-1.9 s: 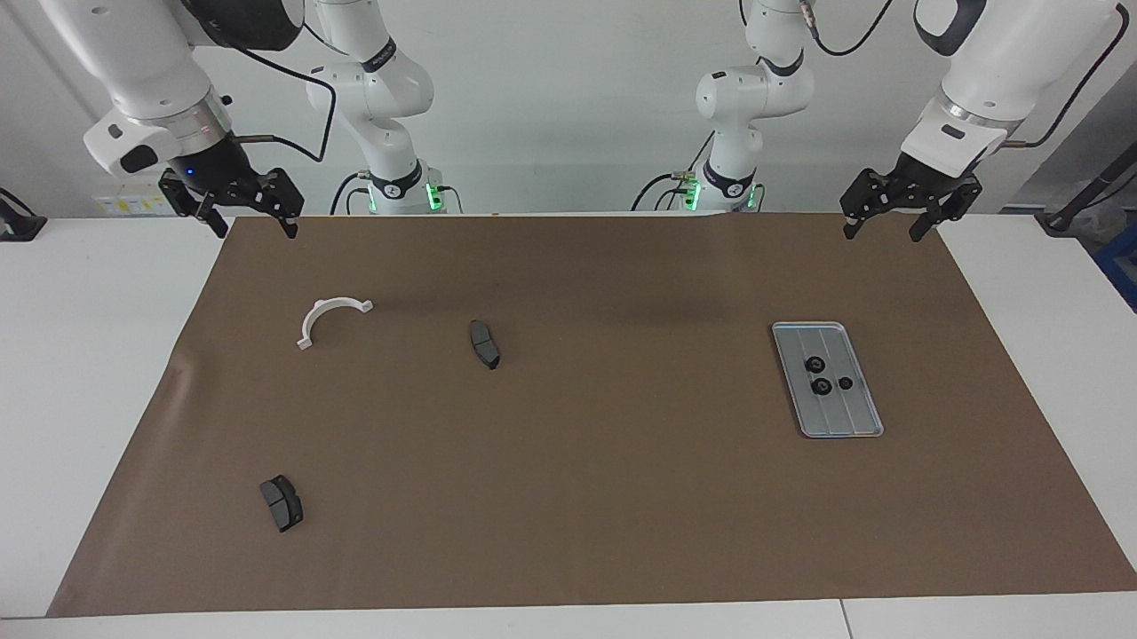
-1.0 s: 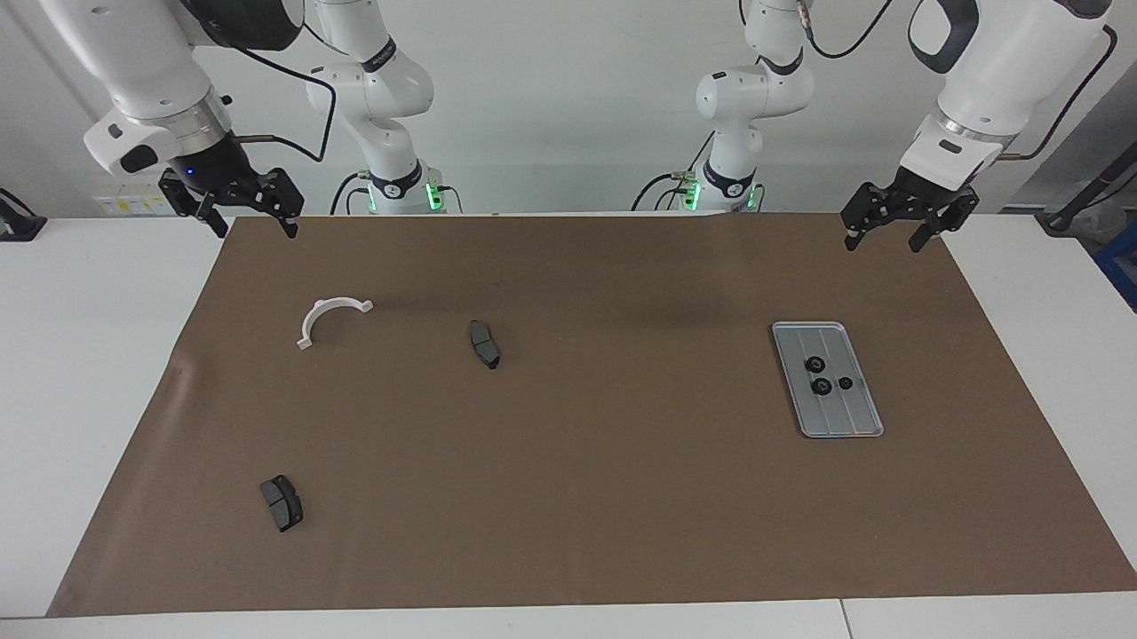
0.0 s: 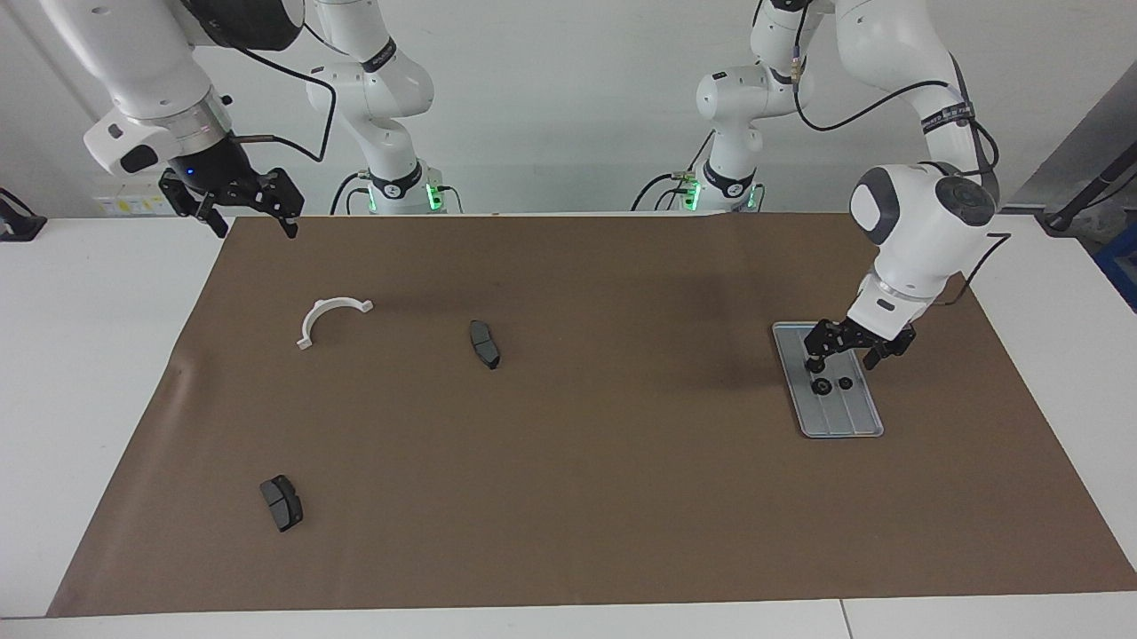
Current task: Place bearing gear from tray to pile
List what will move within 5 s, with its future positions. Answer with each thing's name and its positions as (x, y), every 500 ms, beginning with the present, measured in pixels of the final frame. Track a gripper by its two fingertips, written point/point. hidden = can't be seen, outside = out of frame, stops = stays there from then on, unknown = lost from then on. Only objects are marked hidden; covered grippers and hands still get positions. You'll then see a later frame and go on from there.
robot's left gripper: (819, 366)/(869, 365) (808, 389)/(857, 390) (804, 390)/(852, 392) (811, 388)/(848, 390) (812, 388)/(839, 389) stops

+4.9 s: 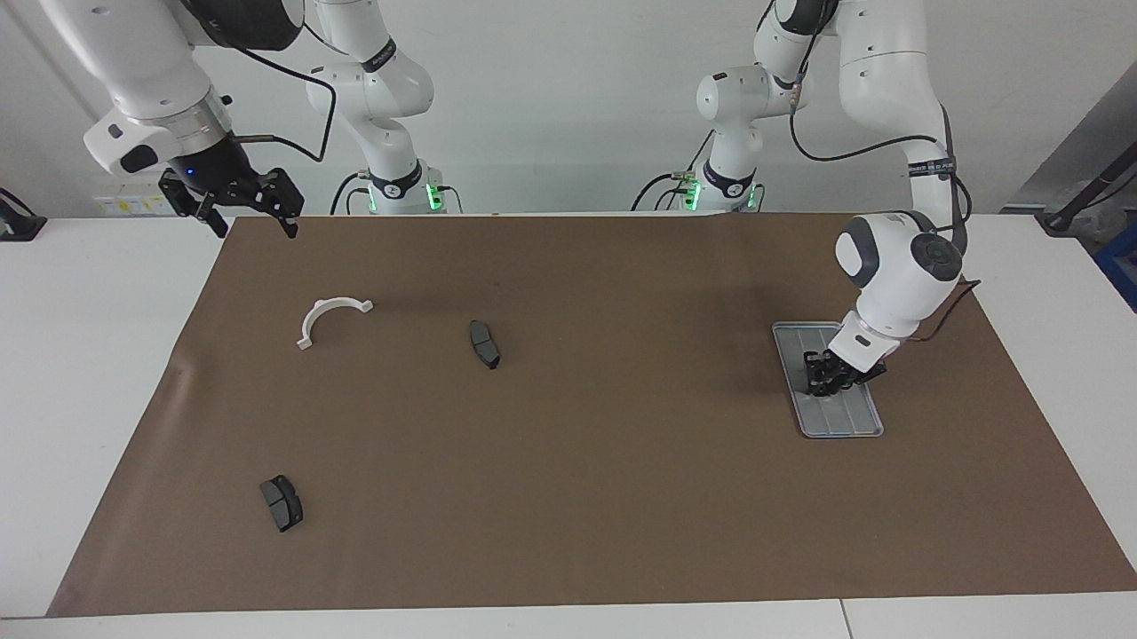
large black bearing gear: (821, 385) (821, 387) (817, 389) (702, 370) (628, 357) (589, 352) (573, 351) (569, 357) stops
robot's left gripper: (816, 391)/(834, 392) (818, 392)/(836, 393) (814, 392)/(833, 393) (688, 379)/(706, 378) (597, 357)/(615, 356) (565, 355)/(582, 355) (562, 355)/(580, 355) (560, 355)/(582, 355) (563, 358)/(596, 358) (710, 400)/(742, 401) (799, 395)/(832, 401)
robot's right gripper: (224, 232)/(289, 232) (224, 232)/(289, 232) (224, 232)/(289, 232) (224, 232)/(289, 232) (224, 232)/(289, 232) (223, 231)/(287, 232) (243, 252)/(309, 250) (288, 295)/(350, 290) (350, 326)/(408, 321) (467, 350)/(521, 346) (540, 351)/(589, 346)

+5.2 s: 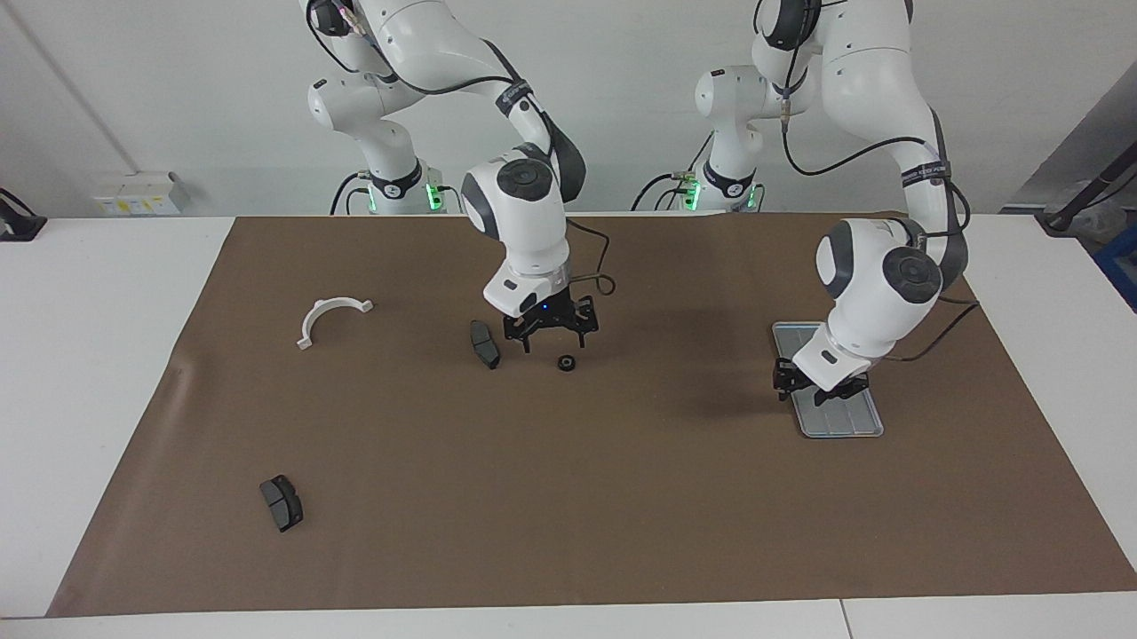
large black bearing gear: (567, 362) (567, 362) (567, 362) (567, 362) (567, 362) (533, 362) (360, 389) (326, 401) (321, 418) stops
large black bearing gear: hidden (814, 364) (814, 364) (814, 364) (814, 364) (814, 365) (775, 373) (717, 369) (595, 355) (562, 352) (552, 363)
robot's left gripper: (811, 391)/(844, 397) (807, 369)/(838, 376) (804, 360)/(834, 366) (805, 369)/(835, 375) (808, 370)/(837, 375) (813, 371)/(830, 374) (785, 381)/(804, 382) (663, 366)/(681, 365) (574, 360)/(592, 361) (543, 361)/(579, 363) (619, 399)/(667, 394)
robot's right gripper: (546, 357)/(594, 352) (542, 364)/(588, 359) (544, 364)/(585, 360) (554, 363)/(582, 360) (557, 365)/(574, 363) (469, 365)/(488, 364) (332, 390)/(353, 388) (302, 408)/(322, 407) (308, 419)/(328, 418) (284, 408)/(339, 404) (352, 364)/(409, 360)

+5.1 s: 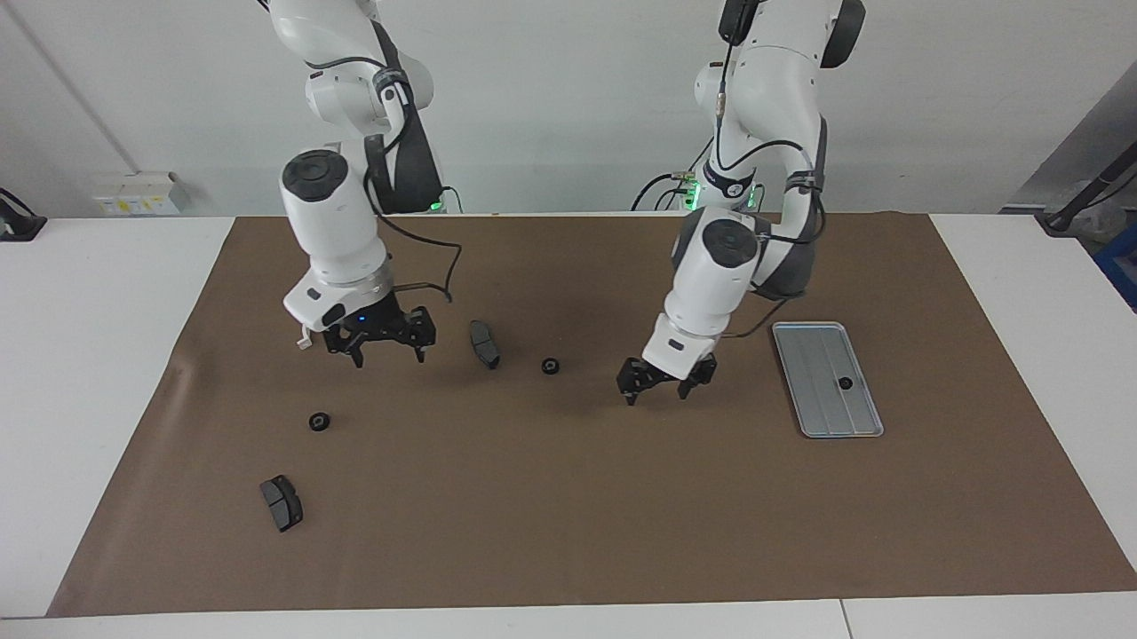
large black bearing gear: (551, 366) (551, 366) (551, 366) (551, 366) (551, 366) (551, 366) (551, 366) (551, 366) (451, 371) (375, 381) (367, 387)
small black bearing gear: (846, 383) (846, 383) (846, 383) (846, 383) (846, 383) (844, 383) (841, 383) (823, 390) (697, 375) (618, 350) (583, 352)
robot's left gripper: (645, 405)/(692, 399) (774, 406)/(821, 402) (805, 388)/(853, 385) (820, 389)/(866, 385) (828, 388)/(868, 383) (833, 386)/(856, 383) (838, 385)/(850, 384) (820, 394)/(832, 392) (702, 380)/(713, 376) (598, 348)/(610, 344) (556, 342)/(571, 339)
robot's right gripper: (375, 361)/(432, 357) (497, 358)/(548, 352) (535, 369)/(582, 363) (527, 371)/(573, 365) (530, 372)/(568, 367) (535, 366)/(568, 361) (542, 366)/(561, 363) (541, 366)/(558, 364) (446, 368)/(465, 368) (356, 382)/(375, 380) (354, 388)/(372, 386)

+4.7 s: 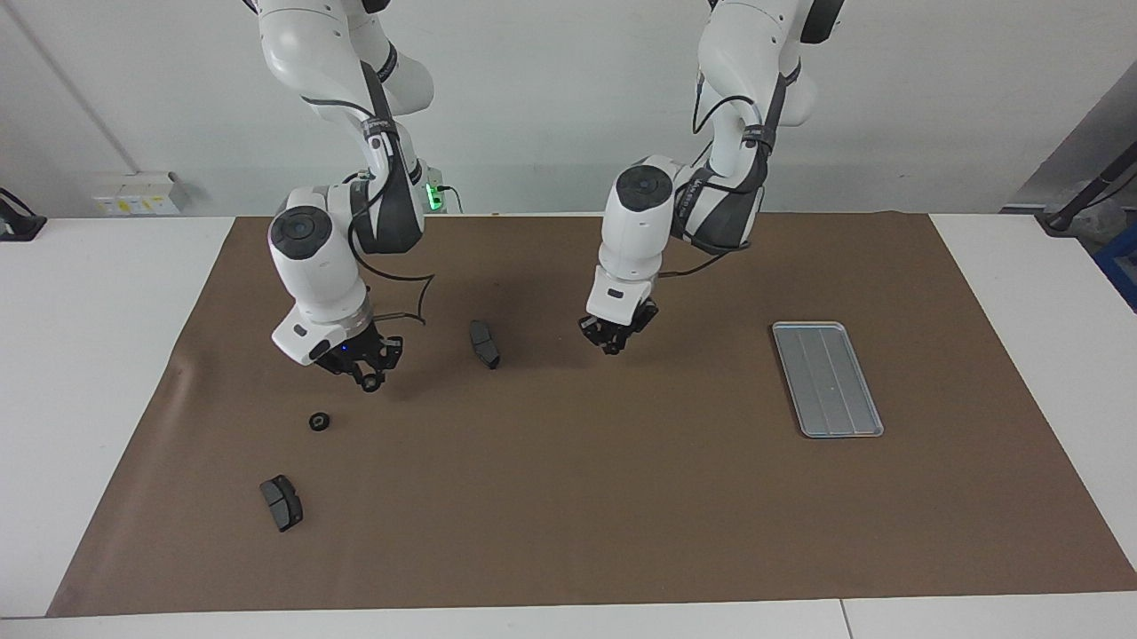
small black bearing gear: (609, 348) (562, 355) (576, 375) (576, 375) (576, 375) (576, 375) (576, 375) (569, 375) stops
robot's left gripper: (568, 338)/(580, 335) (540, 344)/(571, 337) (573, 366)/(605, 354) (725, 413)/(756, 397) (840, 393)/(881, 388) (889, 340)/(924, 338) (907, 305)/(931, 304) (882, 285)/(942, 286) stops
robot's right gripper: (355, 386)/(373, 385) (351, 390)/(377, 388) (335, 386)/(389, 383) (424, 364)/(477, 362) (484, 363)/(536, 361) (539, 369)/(588, 367) (535, 379)/(583, 377) (523, 382)/(570, 380) (521, 384)/(568, 381) (529, 382)/(576, 379) (542, 381)/(579, 377)

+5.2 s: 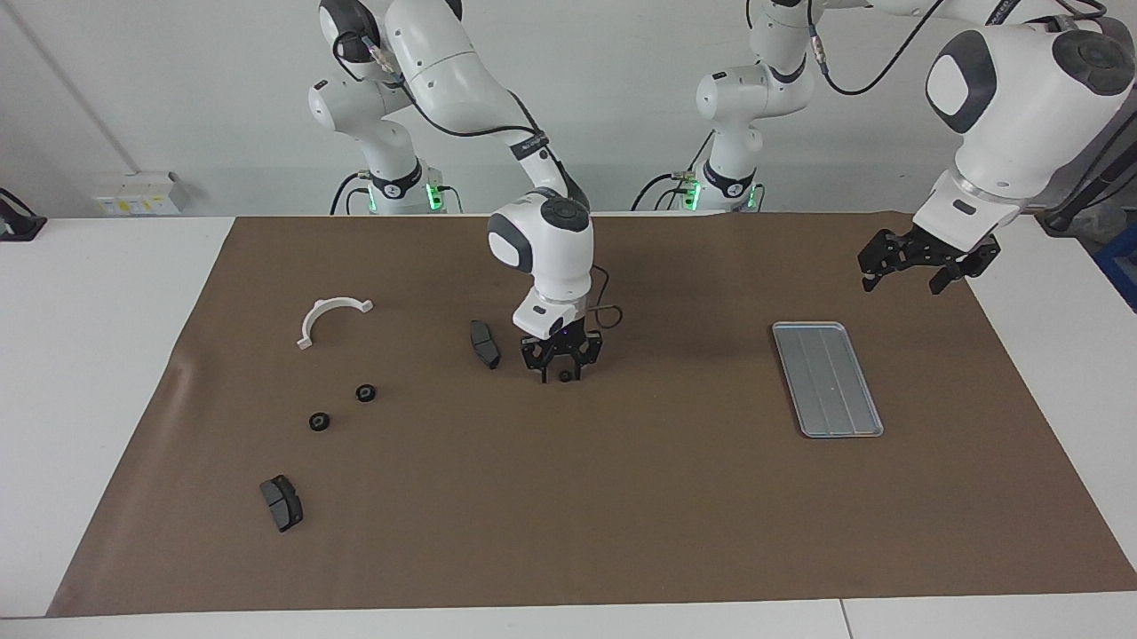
small black bearing gear: (565, 375) (565, 375) (565, 375) (565, 375) (558, 375) (469, 394) (334, 433) (351, 445) stops
robot's right gripper: (544, 381)/(576, 378) (546, 381)/(575, 378) (552, 381)/(573, 379) (557, 380)/(569, 379) (539, 381)/(551, 381) (403, 415)/(417, 415) (327, 441)/(340, 440) (344, 449)/(358, 448) (325, 448)/(373, 445) (279, 381)/(337, 379) (274, 287)/(333, 286)

